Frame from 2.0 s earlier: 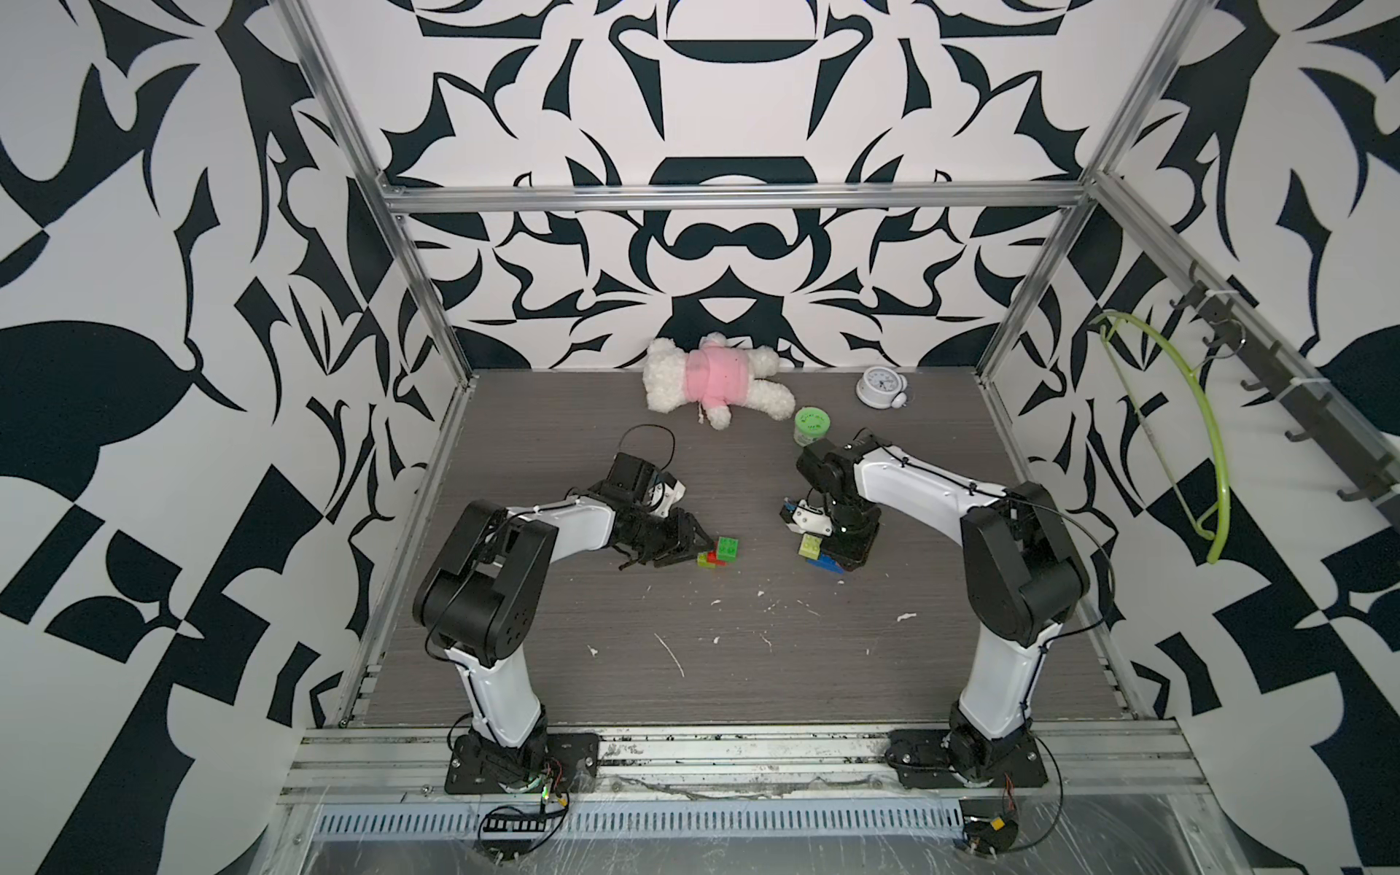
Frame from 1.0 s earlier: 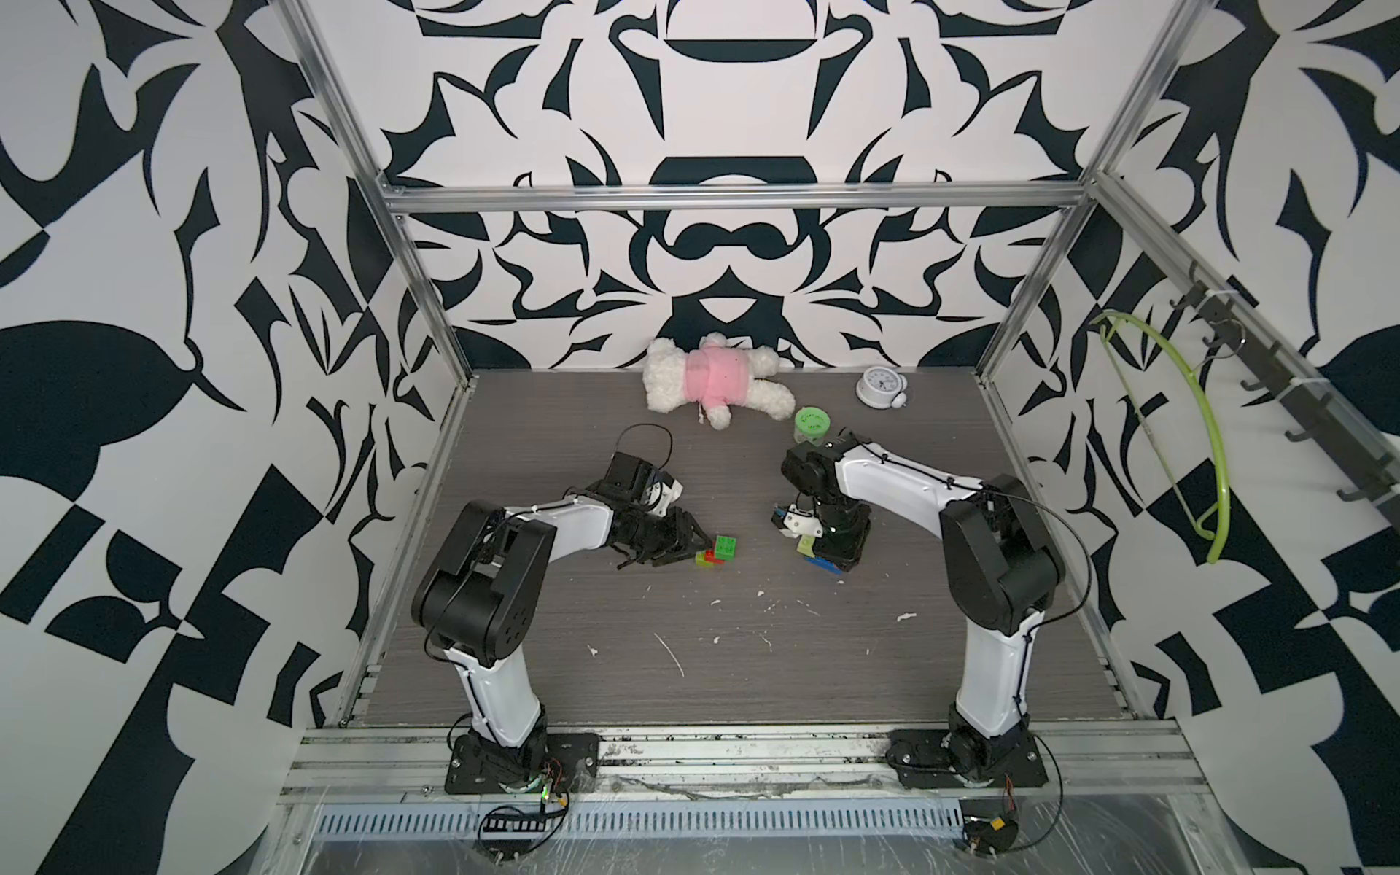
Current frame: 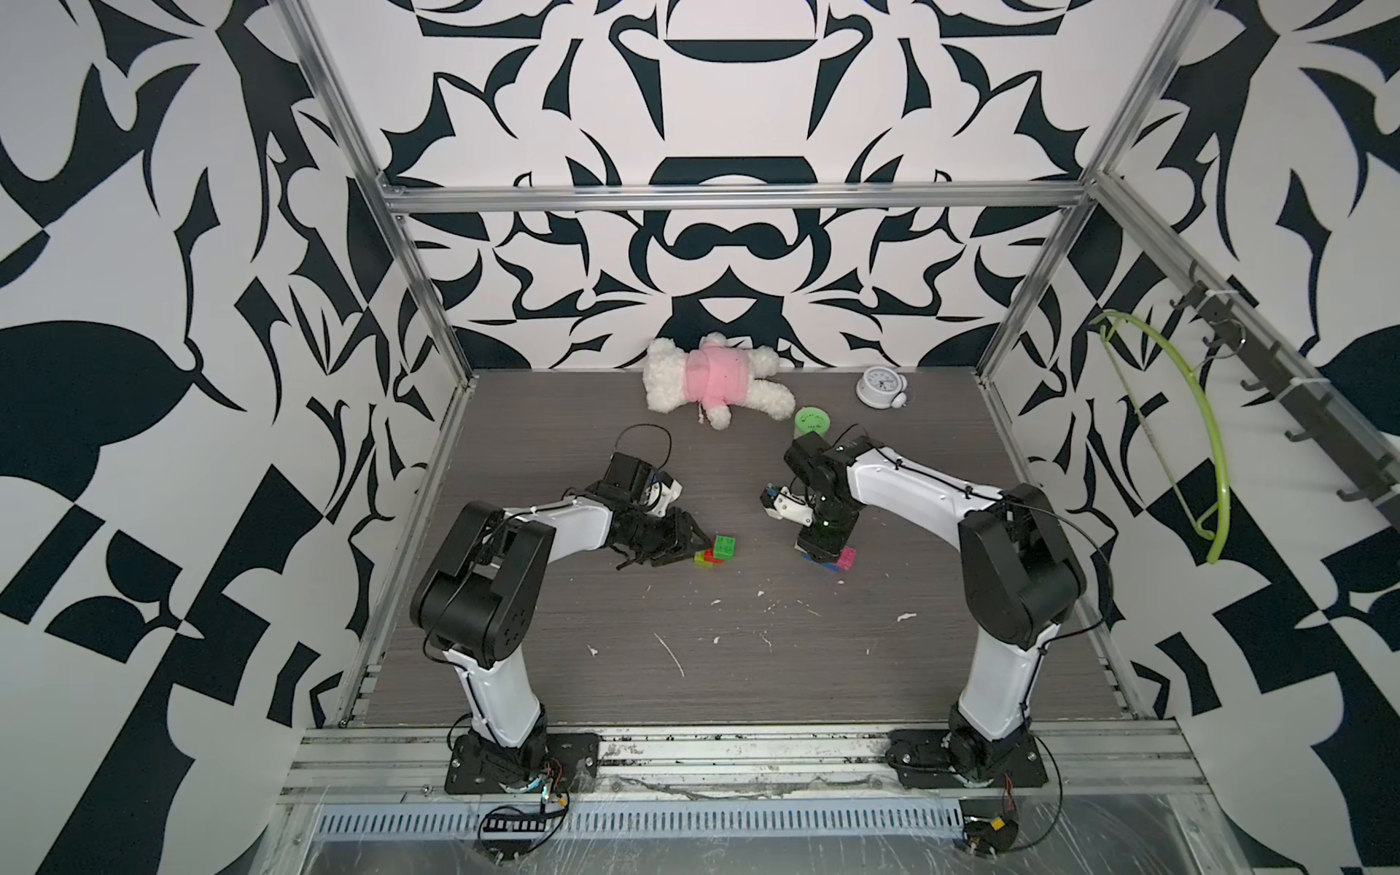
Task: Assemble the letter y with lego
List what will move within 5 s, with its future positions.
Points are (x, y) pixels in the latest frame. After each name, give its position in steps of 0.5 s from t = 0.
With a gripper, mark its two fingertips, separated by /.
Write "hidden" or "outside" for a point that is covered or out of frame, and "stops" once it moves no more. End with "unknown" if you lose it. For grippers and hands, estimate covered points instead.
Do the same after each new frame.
blue lego assembly with lime and pink bricks: (827, 553) (825, 555) (823, 552) (762, 523) (737, 528) (733, 532) stops
right gripper: (822, 562)/(833, 547) (821, 564)/(832, 549) (817, 559)/(827, 543) (763, 533)/(770, 518) (739, 537)/(743, 521) (736, 540)/(739, 525) (733, 544)/(736, 529) stops

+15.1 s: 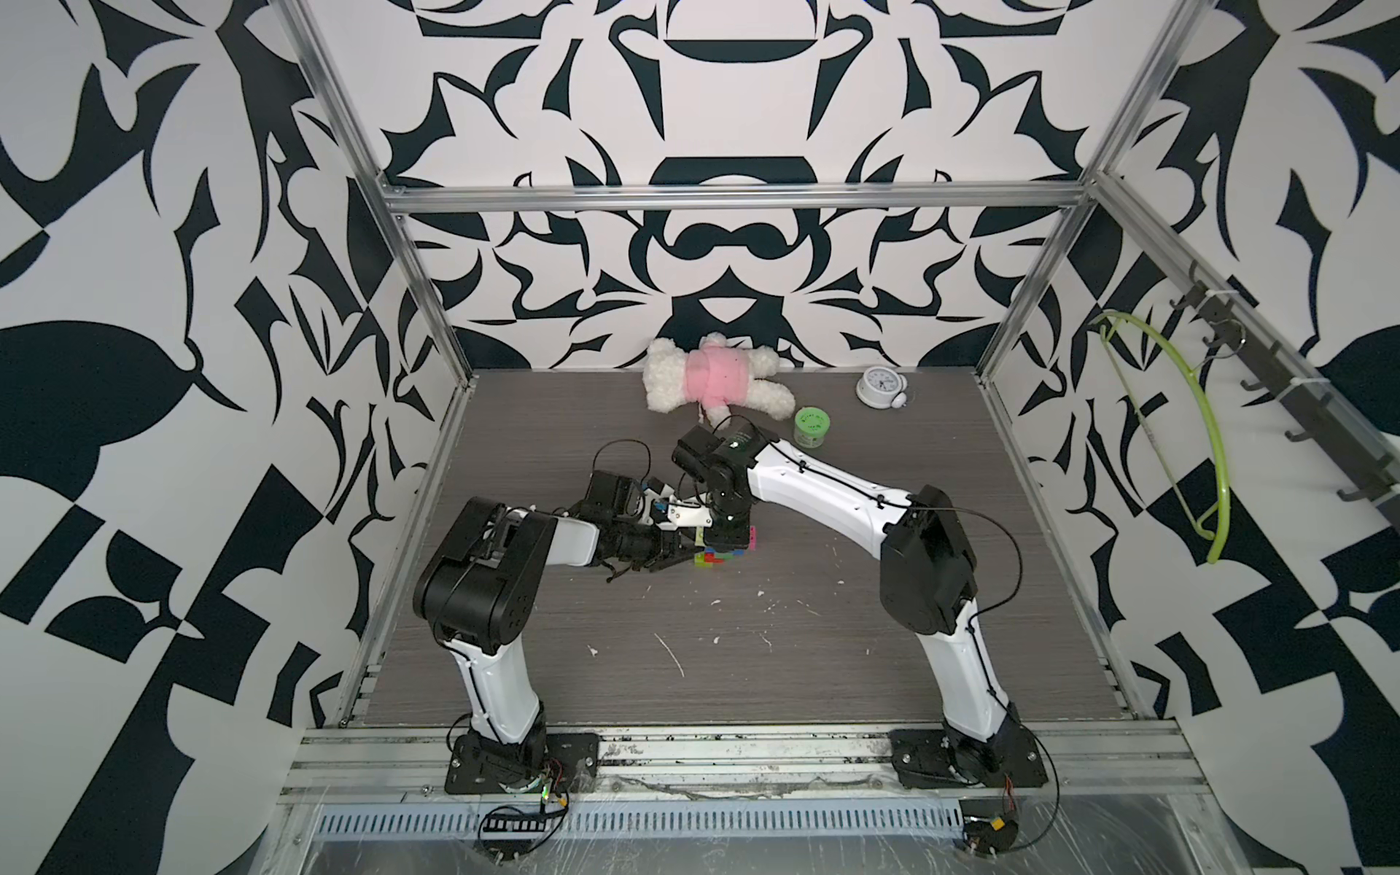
right gripper: (726, 549)/(728, 534) (726, 553)/(728, 536) (726, 556)/(728, 536) (728, 540)/(735, 521) (739, 510)/(761, 521) (746, 518)/(763, 527) (738, 527)/(752, 534) (740, 517)/(757, 531) (751, 496)/(780, 525) (747, 525)/(786, 551) (731, 543)/(771, 565)

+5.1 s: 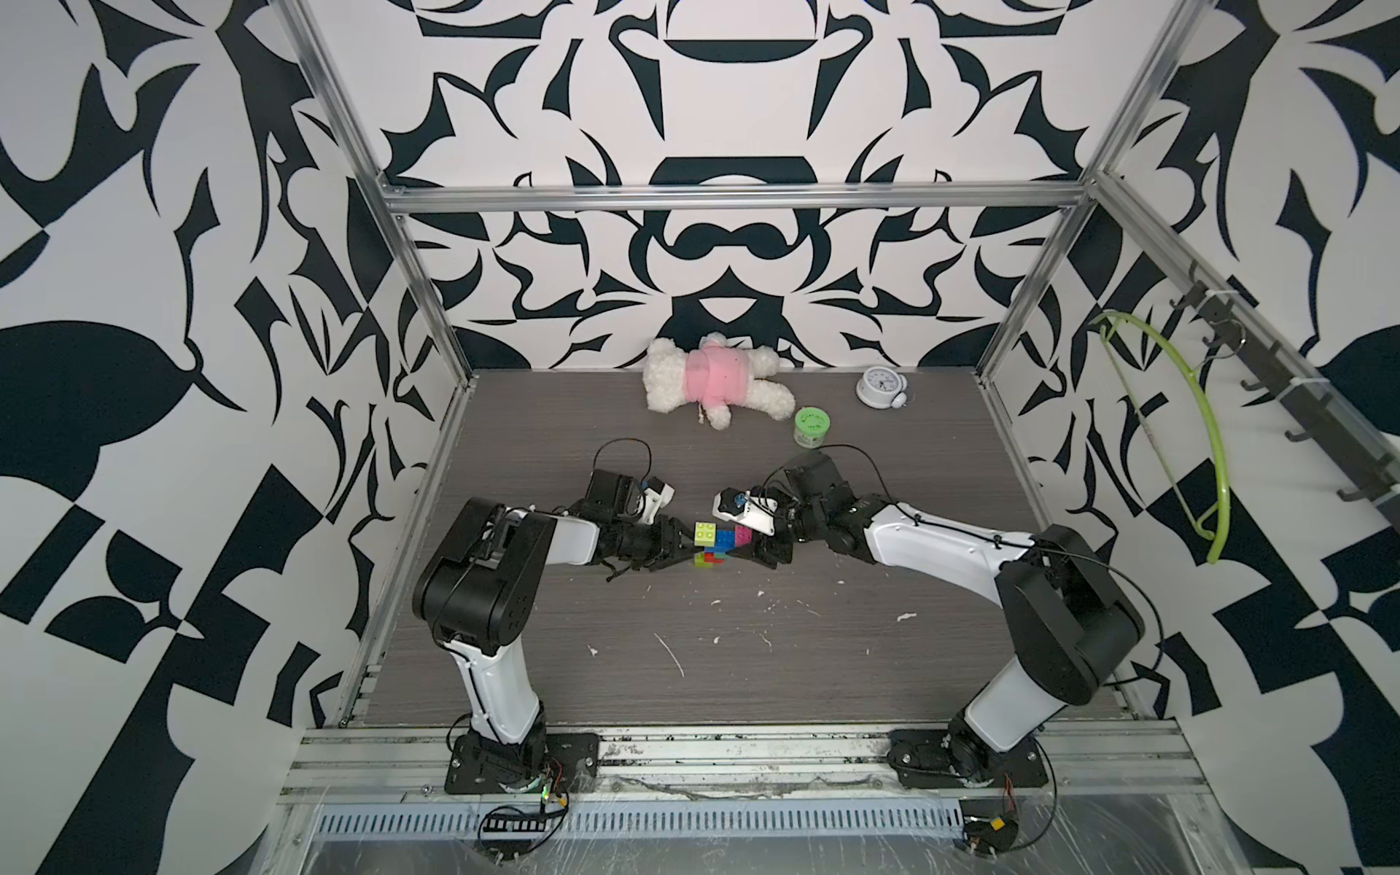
left gripper: (700, 556)/(707, 545) (700, 556)/(707, 545) (700, 556)/(707, 545) (700, 556)/(707, 545) (700, 556)/(707, 545) (700, 556)/(707, 545) (700, 556)/(707, 545) (689, 557)/(700, 539) (677, 554)/(692, 536) (657, 544)/(673, 526) (649, 538)/(664, 520)
right gripper: (728, 545)/(768, 567) (724, 545)/(763, 564) (724, 546)/(761, 564) (724, 548)/(757, 563) (724, 553)/(742, 556) stops

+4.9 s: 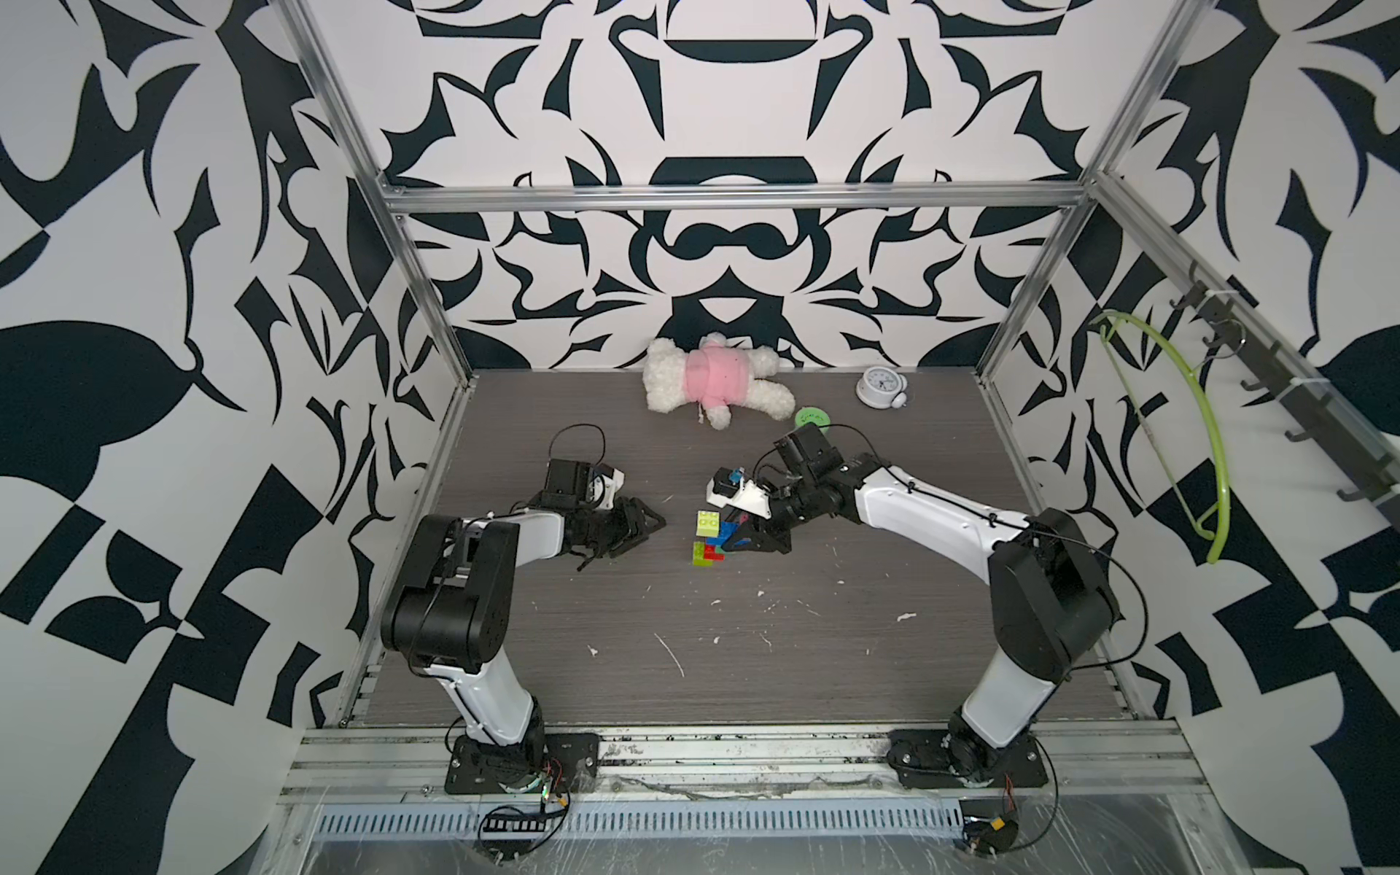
left gripper: (650, 538)/(665, 521) (643, 535)/(660, 519) (639, 534)/(657, 518) (639, 534)/(656, 518) (639, 534)/(656, 518) (639, 534)/(656, 518) (639, 534)/(656, 518) (635, 529)/(652, 514) (621, 513)/(637, 499) (581, 527)/(584, 504) (569, 525)/(564, 499)
right gripper: (722, 547)/(737, 545) (720, 548)/(733, 554) (716, 549)/(727, 558) (723, 534)/(745, 550) (728, 528)/(754, 549) (732, 521)/(759, 543) (734, 516)/(764, 539) (746, 516)/(769, 532) (770, 507)/(787, 517) (832, 496)/(838, 524) (857, 486)/(860, 514)

